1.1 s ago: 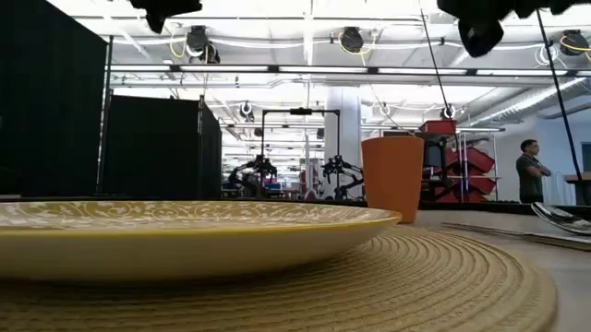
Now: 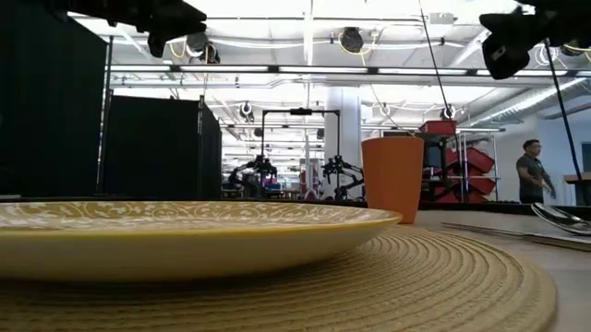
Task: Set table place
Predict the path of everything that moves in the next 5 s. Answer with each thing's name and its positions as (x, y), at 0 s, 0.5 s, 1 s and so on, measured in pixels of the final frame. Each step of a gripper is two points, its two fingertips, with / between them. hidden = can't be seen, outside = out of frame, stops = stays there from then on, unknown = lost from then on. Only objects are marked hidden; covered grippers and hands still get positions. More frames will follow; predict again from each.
left gripper: (206, 16)/(206, 27) (202, 12)/(203, 23) (192, 22)/(194, 33) (179, 10)/(184, 19) (163, 1)/(169, 10) (148, 6)/(153, 17) (144, 11)/(150, 23) (144, 11)/(150, 23) outside (138, 43)/(147, 55) (140, 45)/(148, 57)
right gripper: (480, 21)/(480, 16) (491, 19)/(491, 13) (499, 20)/(499, 15) (499, 22)/(500, 17) (495, 22)/(496, 17) (487, 23)/(488, 17) (483, 35)/(485, 30) (500, 53)/(503, 44) (528, 59)/(531, 45) (535, 59)/(539, 43) (535, 59)/(539, 43)

